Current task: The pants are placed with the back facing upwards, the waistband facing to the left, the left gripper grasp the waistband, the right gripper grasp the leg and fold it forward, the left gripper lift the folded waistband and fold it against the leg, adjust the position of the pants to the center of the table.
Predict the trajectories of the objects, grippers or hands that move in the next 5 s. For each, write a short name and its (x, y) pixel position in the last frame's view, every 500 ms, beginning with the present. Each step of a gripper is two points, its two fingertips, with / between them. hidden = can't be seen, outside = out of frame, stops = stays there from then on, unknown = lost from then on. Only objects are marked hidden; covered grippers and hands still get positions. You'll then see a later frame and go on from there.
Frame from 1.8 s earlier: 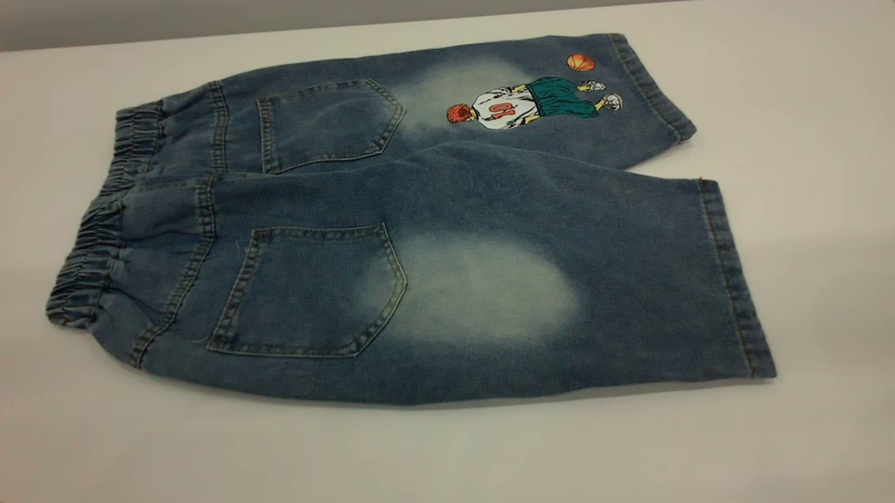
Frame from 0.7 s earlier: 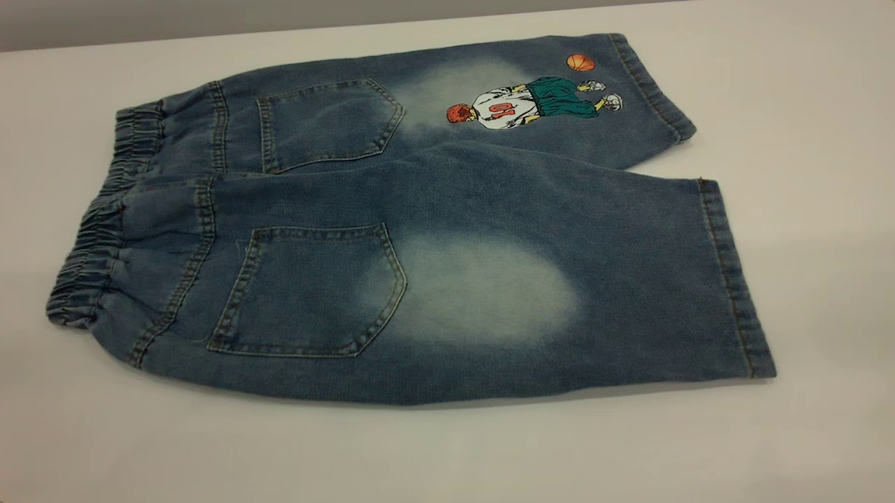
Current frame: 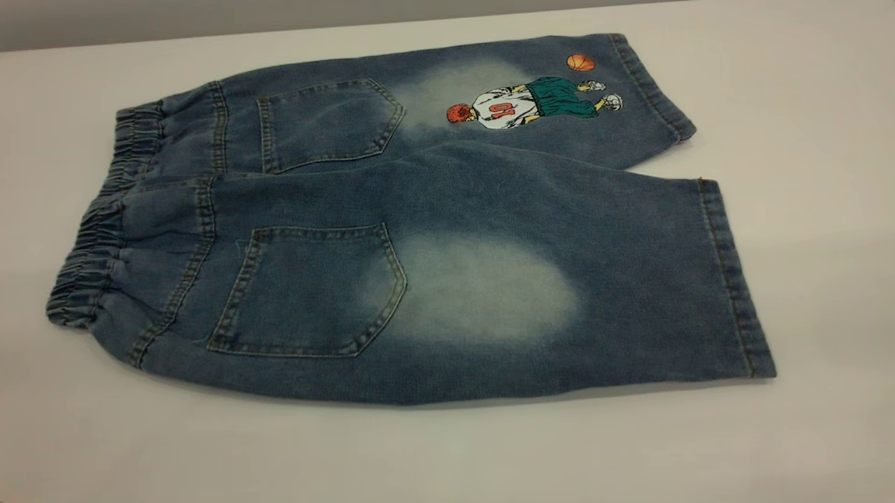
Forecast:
robot's left gripper: outside outside outside outside outside/(61, 295) (55, 344)/(118, 320) (88, 348)/(109, 340) (89, 302)/(105, 297) (140, 294)/(157, 290) stops
robot's right gripper: outside outside outside outside (857, 99)/outside (854, 95)/outside (844, 156)/(887, 172) (796, 299)/(838, 317) (730, 370)/(766, 387) (725, 355)/(760, 366) (690, 314)/(720, 326)

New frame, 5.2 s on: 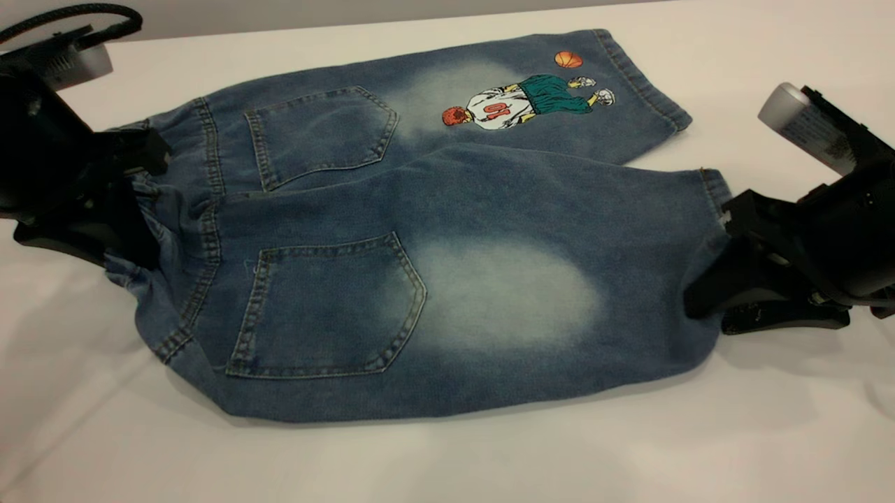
blue denim pants: (417, 232) (415, 235) (403, 286) (412, 229) (400, 187) (358, 167) (308, 154) (296, 185) (293, 187) stops
robot's left gripper: (145, 293)/(161, 289) (129, 295)/(146, 291) (10, 361)/(31, 358) outside/(14, 274) (59, 175)/(77, 160) (95, 150)/(105, 131) (62, 168)/(69, 150) (12, 203)/(21, 187) (9, 211)/(43, 176) outside/(32, 191) outside
robot's right gripper: (688, 317)/(710, 327) (700, 292)/(701, 292) (815, 336)/(816, 336) outside (814, 38)/(815, 39) outside (508, 17)/(509, 18) (487, 59)/(488, 60) (467, 64)/(505, 73) (456, 80)/(503, 93) (445, 78)/(491, 93)

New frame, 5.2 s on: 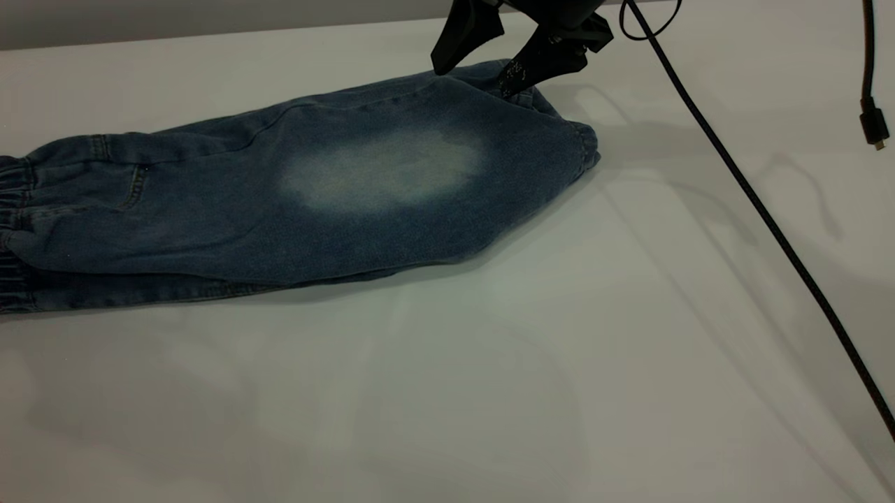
blue denim pants: (289, 189) (289, 189) (289, 189) (292, 189) (300, 188) (301, 181) (284, 163) (274, 159) (287, 170) (283, 165) (293, 161)
robot's left gripper: outside outside outside outside/(9, 230) (18, 283)/(67, 248) (52, 256)/(60, 250) (10, 135)/(18, 127) (22, 82)/(29, 73) (114, 57)/(121, 49) (128, 45)/(135, 36) outside
robot's right gripper: (442, 74)/(487, 89) (443, 76)/(488, 88) (443, 76)/(488, 89) (443, 76)/(488, 88) (442, 77)/(487, 90) (425, 82)/(469, 97) (325, 104)/(375, 108) (256, 170)/(309, 167) (180, 221)/(238, 212) (365, 134)/(410, 123) (390, 217)/(433, 200)

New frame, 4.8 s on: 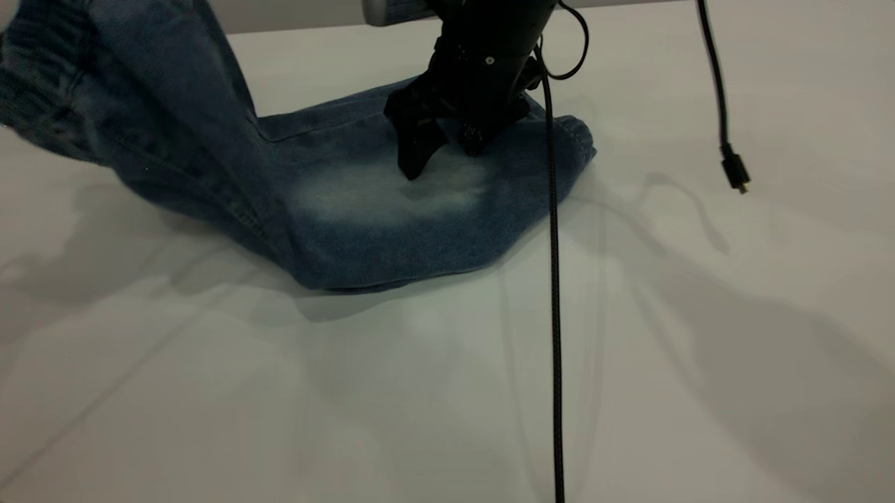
blue denim pants: (284, 154) (307, 172) (337, 174) (392, 179) (402, 178) (408, 177) (408, 177) (408, 177) (410, 180) (421, 204) (429, 216)
robot's left gripper: outside outside outside (475, 57)/(484, 52) (506, 86)/(524, 79) outside outside stops
robot's right gripper: (416, 198)/(457, 180) (401, 182)/(445, 165) outside outside outside outside outside (323, 83)/(363, 42) (398, 159)/(427, 116) (411, 216)/(448, 184) (401, 218)/(454, 214)

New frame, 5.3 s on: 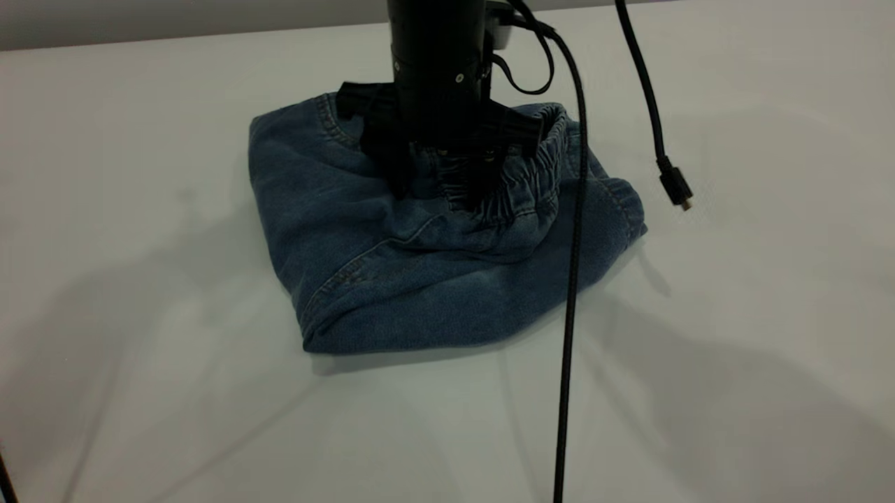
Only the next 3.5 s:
robot's right gripper: (411, 206)/(461, 215) (447, 67)/(502, 71) outside outside stops

